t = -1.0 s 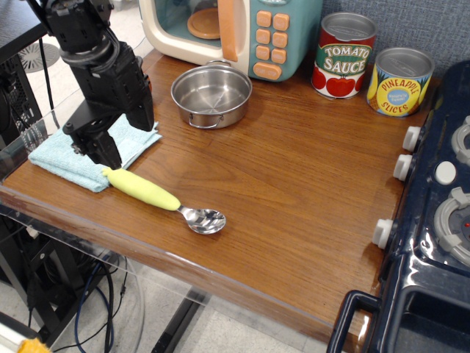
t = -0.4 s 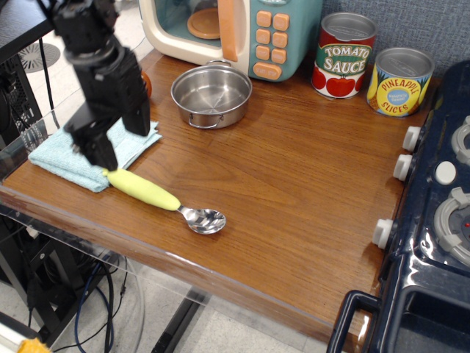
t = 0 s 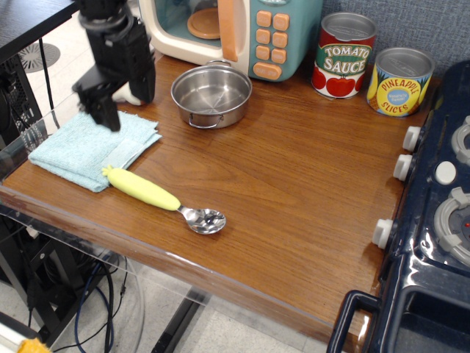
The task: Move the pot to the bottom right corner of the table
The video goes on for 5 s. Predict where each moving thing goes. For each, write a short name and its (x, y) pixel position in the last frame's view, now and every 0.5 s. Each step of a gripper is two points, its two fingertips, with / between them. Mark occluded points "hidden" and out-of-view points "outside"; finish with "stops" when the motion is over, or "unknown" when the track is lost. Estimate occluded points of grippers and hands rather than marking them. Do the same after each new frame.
small steel pot: (211, 96) (211, 96) (211, 96) (213, 96) (215, 96) (213, 96) (209, 98) (238, 132) (270, 201) (287, 231) (296, 235)
black robot gripper: (115, 130)/(148, 101) (138, 111)/(173, 89) (166, 124)/(203, 105) (174, 124)/(197, 111) (183, 124)/(192, 118) (178, 124)/(187, 117) (170, 123)/(179, 116) (187, 162)/(199, 156) (209, 227)/(225, 220) (229, 252)/(246, 247) (238, 258)/(256, 253)

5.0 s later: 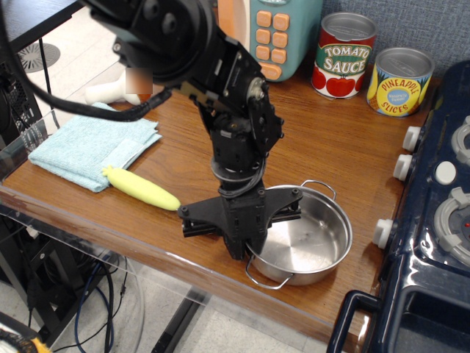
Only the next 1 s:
black robot gripper: (238, 258)/(256, 253) (216, 260)/(270, 251) (204, 230)/(270, 217)

